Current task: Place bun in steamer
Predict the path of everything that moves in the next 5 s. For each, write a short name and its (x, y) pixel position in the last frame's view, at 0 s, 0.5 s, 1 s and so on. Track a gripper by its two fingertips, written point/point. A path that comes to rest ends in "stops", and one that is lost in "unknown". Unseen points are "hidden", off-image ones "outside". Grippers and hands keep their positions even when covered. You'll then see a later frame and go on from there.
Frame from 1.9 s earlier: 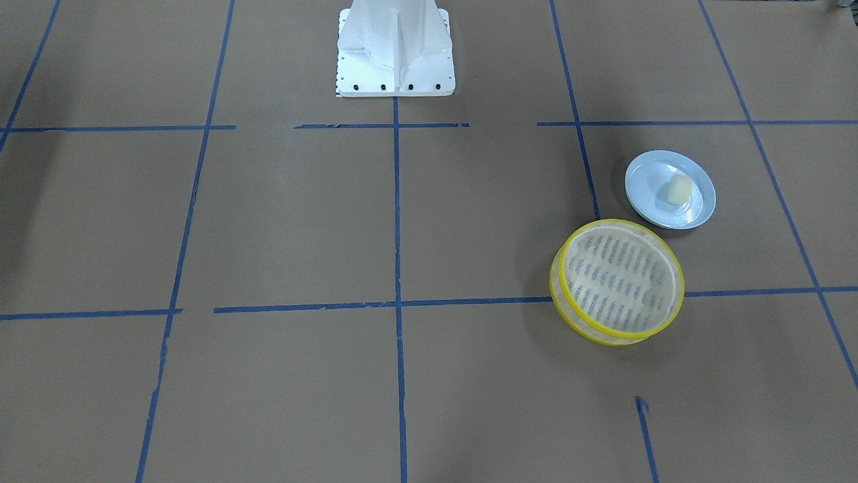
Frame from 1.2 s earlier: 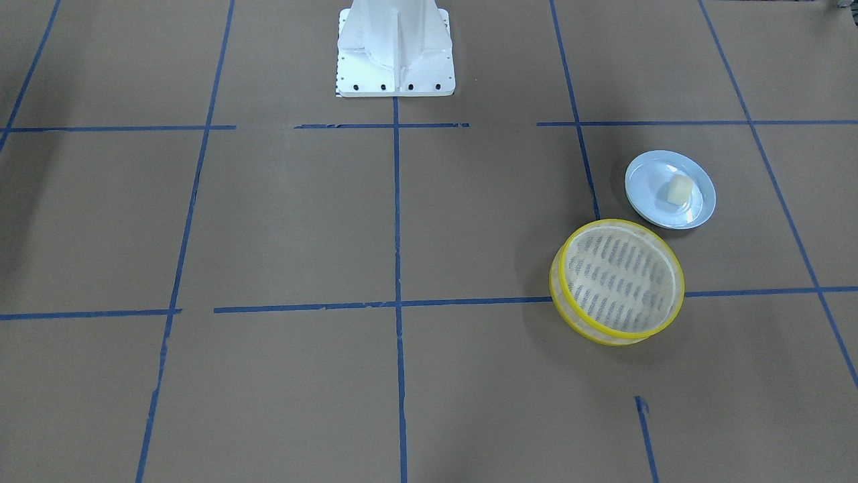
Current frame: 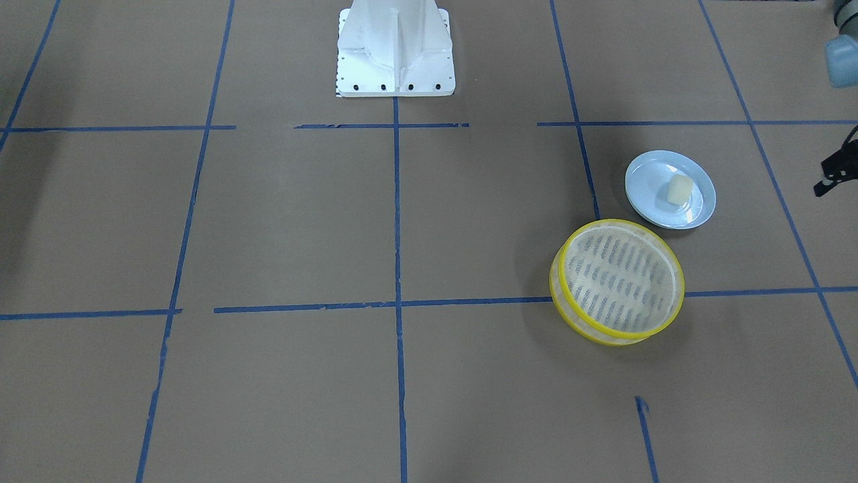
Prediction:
white bun: (680, 189) (680, 189) (680, 189) (680, 189) (679, 189) (679, 190) (678, 190) (678, 192) (666, 215) (653, 240) (639, 263)
robot's left gripper: outside/(818, 192) (764, 201)/(720, 191) (719, 201)/(676, 194) (703, 197)/(661, 189) (698, 192)/(658, 184) (692, 193)/(661, 186) (688, 192)/(663, 187) (684, 192)/(665, 188) (685, 189)/(668, 185) (664, 220)/(646, 218) (645, 261)/(628, 262)

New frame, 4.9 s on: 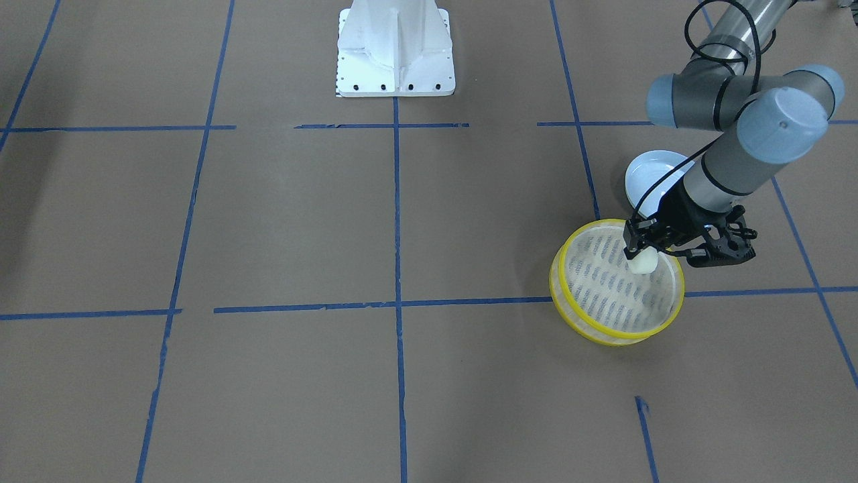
white bun: (642, 260) (629, 273) (620, 278) (617, 276) stops
robot's left gripper: (647, 253)/(630, 255) (637, 275)/(619, 277) (623, 273)/(606, 275) (625, 271)/(604, 274) (662, 272)/(617, 277) (784, 247)/(735, 246) outside outside outside outside outside

